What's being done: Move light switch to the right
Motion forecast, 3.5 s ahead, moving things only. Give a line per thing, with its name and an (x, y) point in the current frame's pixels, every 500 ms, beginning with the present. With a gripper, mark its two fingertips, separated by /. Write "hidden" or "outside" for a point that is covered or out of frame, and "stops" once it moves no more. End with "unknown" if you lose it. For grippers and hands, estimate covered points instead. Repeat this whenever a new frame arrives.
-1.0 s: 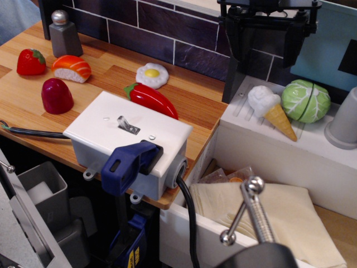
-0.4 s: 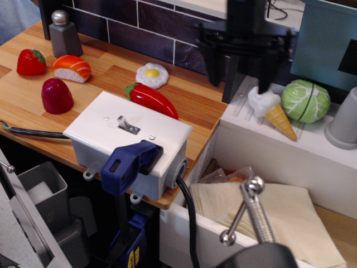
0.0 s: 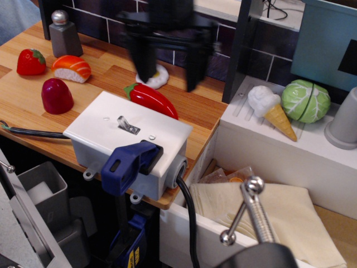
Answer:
metal light switch toggle: (124, 123) (124, 123) hidden (124, 123) (124, 123) (127, 123) (134, 126) (134, 126)
black robot gripper: (144, 82)/(191, 90) (100, 108)/(139, 120) (88, 127)/(125, 141) (103, 128)/(140, 143) (113, 128)/(150, 142) (118, 130)/(157, 143) (124, 132)/(164, 146) (126, 132)/(165, 146)

